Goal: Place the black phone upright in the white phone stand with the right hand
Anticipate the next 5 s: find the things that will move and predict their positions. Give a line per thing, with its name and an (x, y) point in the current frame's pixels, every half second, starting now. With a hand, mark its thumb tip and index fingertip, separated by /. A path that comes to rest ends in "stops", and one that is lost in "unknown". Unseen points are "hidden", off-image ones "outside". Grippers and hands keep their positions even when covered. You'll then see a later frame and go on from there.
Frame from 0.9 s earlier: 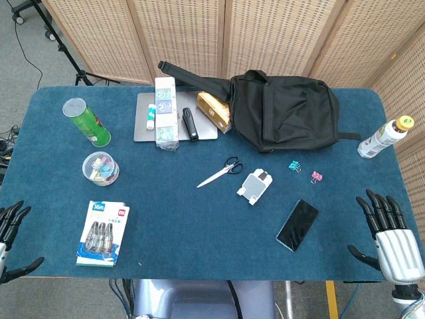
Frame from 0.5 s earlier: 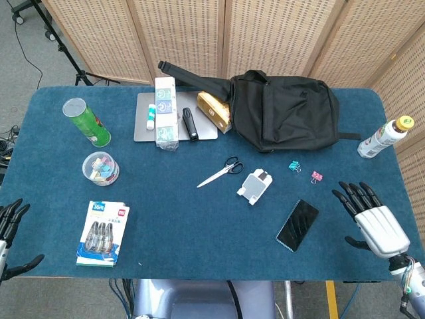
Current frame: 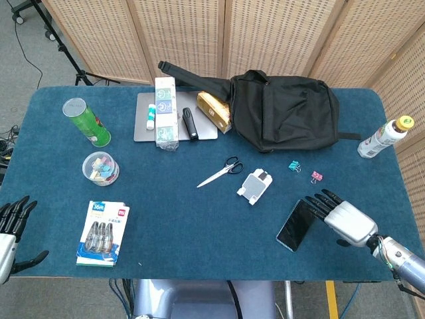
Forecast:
black phone: (297, 225) (297, 225) (297, 225) (297, 225) (298, 226) (300, 224) (304, 204) (295, 183) (275, 172) (253, 176) (251, 174)
left robot hand: (48, 252)/(37, 202) (54, 247)/(46, 198) (55, 247)/(48, 198) (56, 247)/(48, 197) (56, 247)/(48, 197) (56, 247)/(49, 198) (56, 248)/(50, 199) (54, 249)/(46, 199) (48, 250)/(37, 199) (46, 251)/(33, 199) (45, 251)/(31, 199)
right robot hand: (337, 242)/(306, 207) (331, 240)/(292, 216) (319, 243)/(281, 222) (311, 245)/(277, 224) (307, 244)/(277, 225) (306, 240)/(281, 223) (307, 222)/(284, 205) (295, 201)/(271, 188) (274, 191)/(249, 182) (255, 194)/(227, 186) (259, 190)/(228, 178)

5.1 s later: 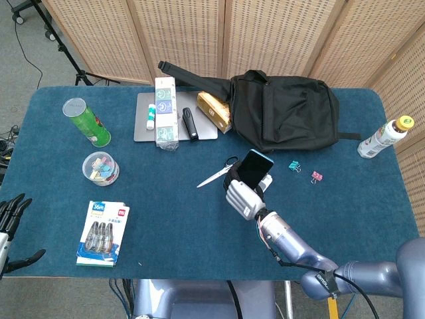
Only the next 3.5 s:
black phone: (251, 173) (253, 175) (254, 179) (254, 181) (254, 183) (258, 181) stops
right robot hand: (261, 189)/(229, 176) (262, 189)/(232, 175) (263, 192)/(234, 178) (263, 193)/(233, 178) (264, 194)/(230, 178) (267, 195)/(228, 176) (269, 194)/(227, 175) (272, 190)/(225, 172)

